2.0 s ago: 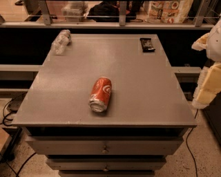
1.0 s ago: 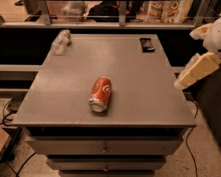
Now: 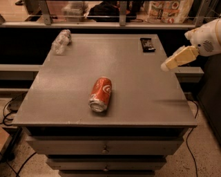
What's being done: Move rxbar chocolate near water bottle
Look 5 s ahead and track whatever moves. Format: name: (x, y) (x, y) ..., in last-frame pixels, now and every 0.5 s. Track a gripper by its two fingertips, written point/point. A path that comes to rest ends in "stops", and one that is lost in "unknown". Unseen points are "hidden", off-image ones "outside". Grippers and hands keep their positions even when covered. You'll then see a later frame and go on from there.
robot gripper: (163, 68)/(185, 35) (159, 65)/(181, 35) (154, 63)/(177, 35) (149, 60)/(172, 36) (141, 55)/(164, 37) (132, 51)/(156, 38) (131, 55)/(152, 40) (131, 54)/(153, 40) (130, 54)/(153, 40) (129, 53)/(152, 41) (131, 53)/(152, 42)

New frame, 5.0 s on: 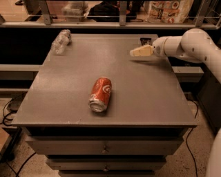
black rxbar chocolate bar: (147, 45) (147, 45) (143, 44) (140, 43) (133, 42) (125, 40) (116, 39) (105, 43) (97, 45) (88, 44) (79, 42)
robot gripper: (131, 53)/(152, 42) (132, 52)/(150, 42) (138, 49)/(145, 44) (142, 47)/(144, 44) (137, 44)/(138, 42) (127, 40)/(129, 37) (118, 35)/(119, 33) (106, 36)/(107, 34) (98, 38)/(100, 35) (88, 35)/(90, 32) (78, 32)/(80, 29)

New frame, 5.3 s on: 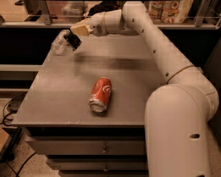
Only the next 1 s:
black rxbar chocolate bar: (73, 41) (68, 45) (68, 48)
robot gripper: (71, 30)/(73, 27) (66, 33)/(68, 30) (66, 37)/(68, 35)

